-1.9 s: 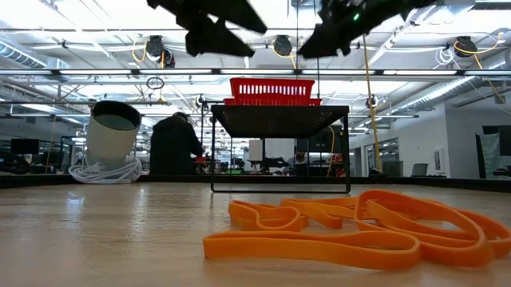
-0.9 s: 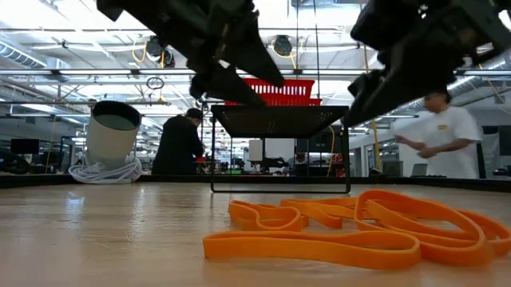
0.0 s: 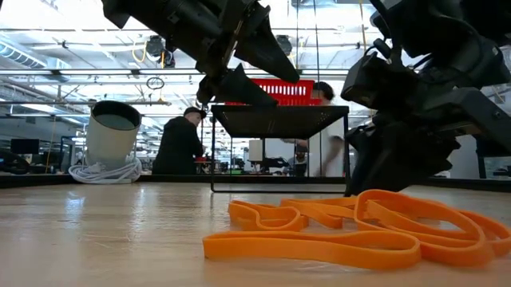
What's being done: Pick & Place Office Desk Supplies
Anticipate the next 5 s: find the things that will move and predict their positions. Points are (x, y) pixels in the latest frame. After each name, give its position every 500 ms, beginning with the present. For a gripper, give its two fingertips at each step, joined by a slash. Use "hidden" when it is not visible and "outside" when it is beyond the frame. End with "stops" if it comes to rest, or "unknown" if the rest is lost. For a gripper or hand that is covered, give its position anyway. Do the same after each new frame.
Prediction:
orange rubber band: (382, 203) (348, 115) (316, 47) (289, 61) (286, 70) (285, 77) (293, 80) (301, 81) hidden hidden hidden
robot's left gripper: (276, 104)/(297, 79) (266, 75)/(284, 46) (216, 60)/(232, 42) (207, 96)/(223, 73) (211, 102)/(228, 80) (211, 103)/(229, 81) (212, 103)/(230, 82) (213, 104)/(230, 82) (213, 104)/(231, 83) (214, 110)/(230, 86) (233, 144)/(234, 121)
robot's right gripper: (368, 243)/(359, 237) (357, 197)/(357, 197) (293, 31)/(293, 31) (285, 61)/(285, 61) (283, 75)/(288, 80) (284, 74)/(289, 80) (296, 78)/(299, 82) (295, 73)/(298, 76) (291, 91)/(294, 91) (295, 65)/(296, 71) (315, 38)/(313, 47)

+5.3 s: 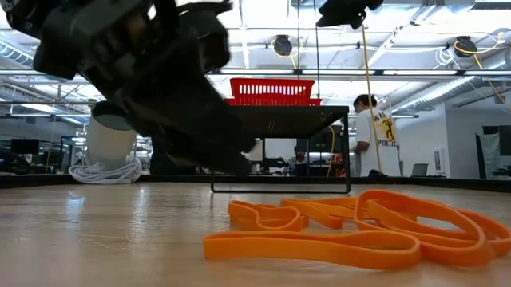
orange rubber band: (265, 218) (249, 217) (232, 217) (176, 184) (185, 123) (245, 49) (258, 53) (267, 74) (264, 78) hidden hidden
orange rubber band: (273, 217) (263, 215) (253, 214) (249, 217) stops
robot's left gripper: (253, 170)/(253, 144) (224, 230)/(236, 229) (184, 254)/(182, 258) (170, 167)/(170, 168) (209, 94)/(209, 94) (257, 26)/(258, 25) (257, 43)/(259, 42) (258, 63)/(264, 60) (251, 72)/(265, 66) (248, 85)/(262, 73) (245, 88)/(258, 77)
robot's right gripper: (321, 27)/(318, 37) (322, 26)/(320, 36) (344, 19)/(341, 30) (353, 46)/(349, 55) (362, 67)/(357, 75) (371, 58)/(366, 68) stops

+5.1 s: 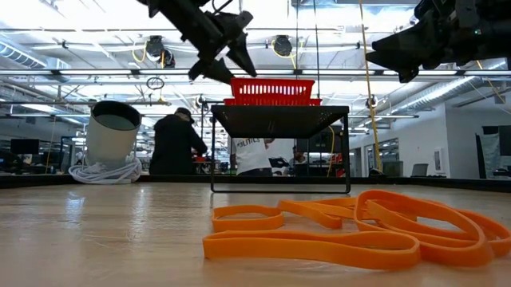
orange rubber band: (248, 218) (248, 218) (248, 218) (245, 216) (240, 208) (235, 201) (243, 147) (267, 43) (273, 28) hidden hidden
robot's left gripper: (242, 87)/(256, 76) (262, 60)/(268, 38) (232, 83)/(221, 59) (250, 175)/(233, 171) (244, 226)/(230, 239) (234, 234)/(233, 235) (251, 124)/(250, 124) (269, 24)/(269, 23) (270, 28)/(271, 28) (261, 52)/(262, 51) (256, 58)/(264, 54)

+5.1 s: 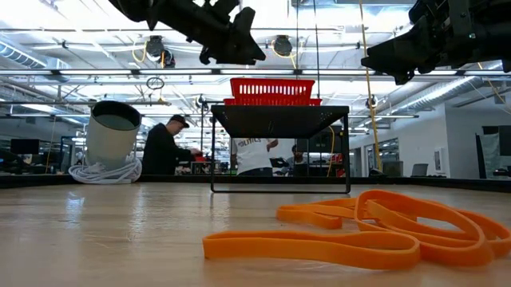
orange rubber band: (389, 212) (389, 212) (389, 212) (389, 212) (389, 212) (389, 212) (389, 212) (384, 210) (356, 149) (318, 87) (289, 48)
robot's left gripper: (254, 62)/(264, 57) (257, 67)/(270, 57) (265, 56)/(269, 32) (279, 100)/(281, 73) (294, 137)/(303, 118) (316, 106)/(328, 82) (317, 104)/(330, 80) (317, 105)/(329, 80) (307, 30)/outside (245, 4)/outside (214, 48)/(218, 33)
robot's right gripper: (365, 66)/(360, 74) (365, 66)/(360, 74) (365, 63)/(360, 72) (371, 48)/(357, 61) (400, 82)/(372, 99) (413, 223)/(377, 217) (404, 267)/(373, 253) (385, 261)/(384, 261) (351, 151)/(351, 151) (313, 78)/(313, 78) (282, 48)/(282, 48)

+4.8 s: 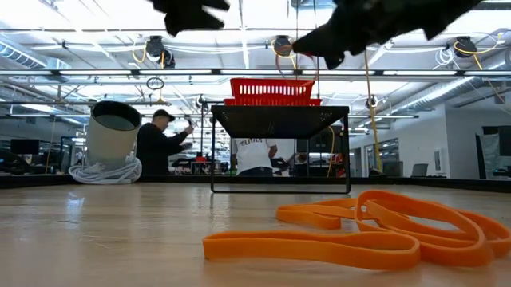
orange rubber band: (297, 65) (284, 47) (285, 61) (285, 66) hidden hidden hidden hidden hidden hidden hidden
orange rubber band: (442, 228) (442, 228) (442, 228) (442, 228) (442, 228) (442, 228) (442, 228) (442, 228) (434, 228) (426, 201) (401, 78)
orange rubber band: (423, 228) (423, 228) (423, 228) (423, 228) (423, 228) (423, 228) (423, 228) (423, 228) (420, 228) (418, 226) (408, 220)
robot's left gripper: (226, 26)/(229, 7) (196, 51)/(202, 36) (196, 66)/(204, 50) (199, 68)/(207, 51) stops
robot's right gripper: (292, 63)/(292, 63) (277, 43)/(277, 43) (282, 62)/(283, 63) (282, 57)/(283, 64) (290, 18)/(283, 30) outside/(314, 18) (401, 110)/(369, 123) (457, 250)/(410, 242) (420, 283)/(396, 272) (389, 232)/(389, 231) (370, 94)/(370, 94)

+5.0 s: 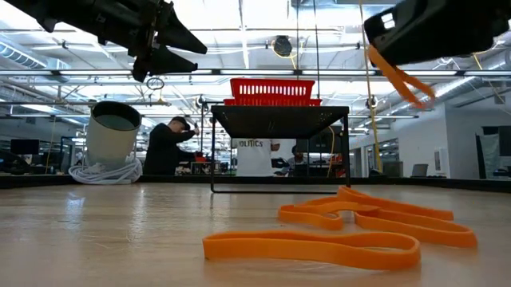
orange rubber band: (401, 78) (350, 54) (298, 34) (285, 43) (288, 69) hidden hidden hidden hidden hidden hidden
robot's left gripper: (200, 68)/(208, 50) (200, 68)/(208, 50) (200, 68)/(208, 50) (200, 68)/(208, 50) (200, 68)/(208, 50) (200, 68)/(208, 50) (199, 68)/(208, 50) (199, 68)/(208, 50) (201, 63)/(210, 43) (224, 81)/(232, 49) (320, 93)/(340, 58)
robot's right gripper: (370, 94)/(370, 94) (325, 67)/(325, 67) (285, 43)/(285, 43) (281, 47)/(281, 47) (285, 71)/(285, 71) (283, 71)/(287, 72) (294, 47)/(295, 54) (375, 22)/(365, 32) (415, 27)/(402, 38) (423, 28)/(409, 37) (411, 35)/(400, 43)

